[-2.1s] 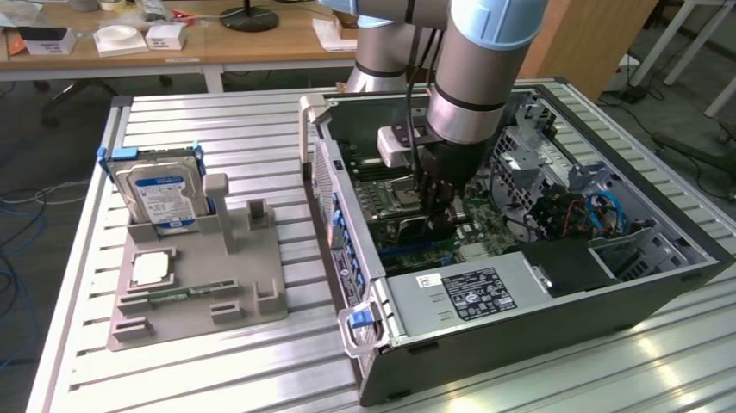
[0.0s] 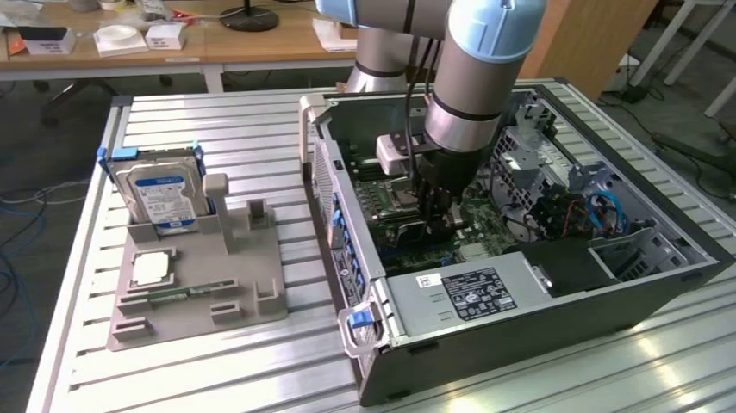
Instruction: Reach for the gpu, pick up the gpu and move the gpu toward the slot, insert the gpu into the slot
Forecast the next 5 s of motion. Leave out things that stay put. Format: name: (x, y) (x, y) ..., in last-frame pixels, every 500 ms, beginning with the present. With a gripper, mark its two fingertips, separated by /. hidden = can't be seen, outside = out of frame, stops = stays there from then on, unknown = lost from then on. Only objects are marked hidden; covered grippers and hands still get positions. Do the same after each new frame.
gripper: (422, 230)/(426, 238) (422, 230)/(426, 238) (421, 231)/(425, 240) (421, 231)/(425, 240) (421, 231)/(425, 240) (421, 230)/(425, 240) (421, 225)/(427, 238) (423, 220)/(429, 233) (425, 214)/(431, 227) (426, 213)/(431, 224) (428, 219)/(429, 219)

